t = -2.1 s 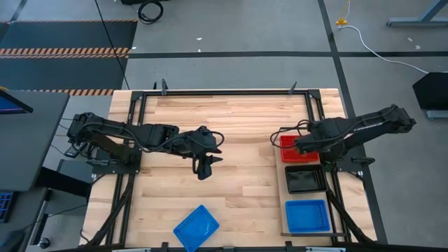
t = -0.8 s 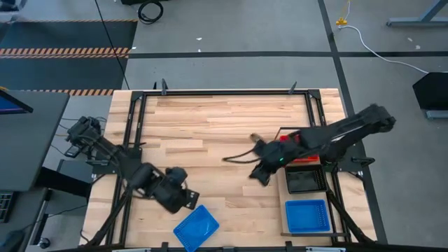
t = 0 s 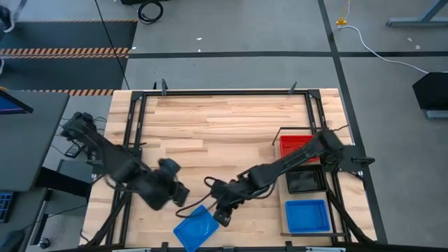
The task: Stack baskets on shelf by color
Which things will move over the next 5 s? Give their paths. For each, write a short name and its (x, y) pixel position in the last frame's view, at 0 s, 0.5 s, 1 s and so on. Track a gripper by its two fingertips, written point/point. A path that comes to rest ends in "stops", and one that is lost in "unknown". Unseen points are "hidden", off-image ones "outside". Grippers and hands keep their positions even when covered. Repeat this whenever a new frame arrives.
blue plastic basket: (196, 228) (196, 228) (201, 227) (220, 210) (256, 186) (283, 197) (301, 207) (307, 214) stops
robot's left gripper: (185, 189)/(189, 193) (167, 173)/(170, 177) (164, 181)/(166, 186) (168, 184)/(170, 189) (173, 181)/(176, 186) (177, 179)/(180, 184) (184, 177)/(187, 183) (187, 174)/(189, 180) (188, 175)/(190, 181) (206, 160)/(208, 167) (223, 126)/(223, 126)
robot's right gripper: (216, 214)/(219, 208) (209, 219)/(213, 214) (210, 216)/(213, 214) (229, 198)/(229, 197) (269, 173)/(269, 172) (306, 194)/(306, 194) (323, 202)/(324, 202) (324, 204)/(330, 202) (315, 204)/(324, 200) (278, 181)/(284, 174) (281, 140)/(283, 134)

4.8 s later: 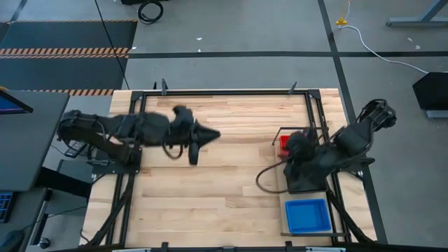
robot's left gripper: (219, 134)/(220, 136) (224, 125)/(224, 125) (204, 119)/(204, 119) (189, 127)/(189, 127) (177, 131)/(177, 131) (168, 131)/(168, 131) (168, 134)/(168, 134) (174, 138)/(174, 138) (174, 140)/(174, 142) stops
robot's right gripper: (278, 158)/(282, 151) (287, 134)/(287, 134) (286, 133)/(286, 133) (282, 136)/(282, 136) (290, 130)/(290, 130) (293, 127)/(293, 127) (287, 133)/(287, 133) (283, 137)/(283, 137) stops

